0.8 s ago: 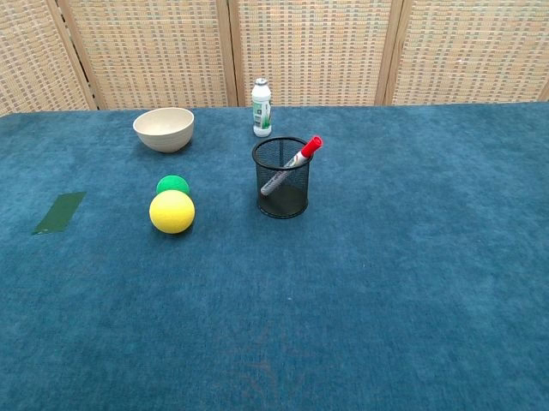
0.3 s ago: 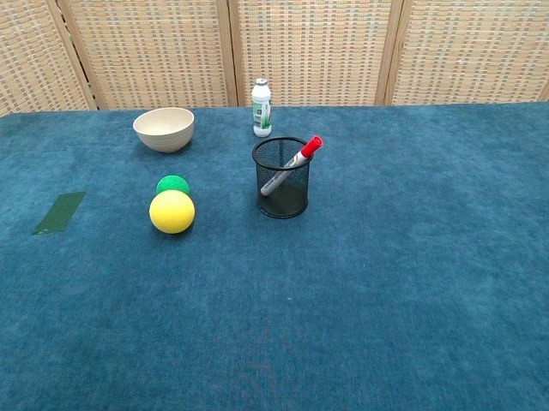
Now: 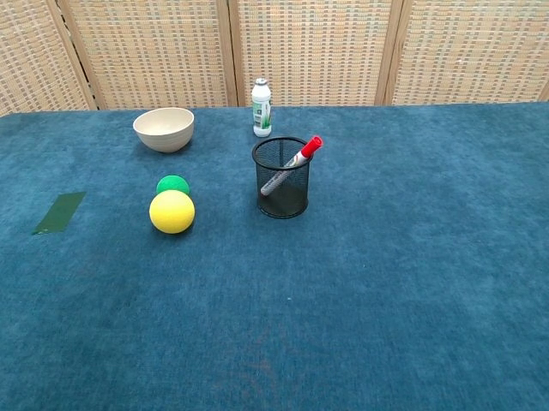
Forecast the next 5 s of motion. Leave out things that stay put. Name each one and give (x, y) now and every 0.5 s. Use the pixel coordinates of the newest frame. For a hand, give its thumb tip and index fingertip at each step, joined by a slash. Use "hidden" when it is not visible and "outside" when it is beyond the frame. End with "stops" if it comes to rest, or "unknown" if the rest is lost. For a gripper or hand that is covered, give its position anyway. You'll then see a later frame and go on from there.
robot hand: outside (5, 227)/(25, 174) (21, 220)/(38, 183) (28, 227)/(41, 191) (34, 233)/(44, 199) (42, 231)/(51, 198) (47, 214)/(57, 179) (38, 225)/(53, 193) (36, 235)/(51, 211) (37, 234)/(49, 216) (40, 234)/(46, 221)

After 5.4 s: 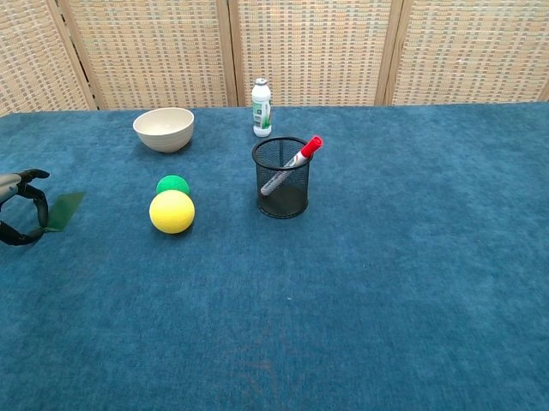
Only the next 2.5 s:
strip of green tape: (61, 212) (61, 212) (62, 210) (62, 207) (69, 173) (67, 136)
robot hand: (43, 230)/(44, 225) (43, 229)/(42, 225) (44, 225)/(42, 222) (47, 211)/(47, 206) (60, 156)/(60, 152) (52, 116)/(55, 93)

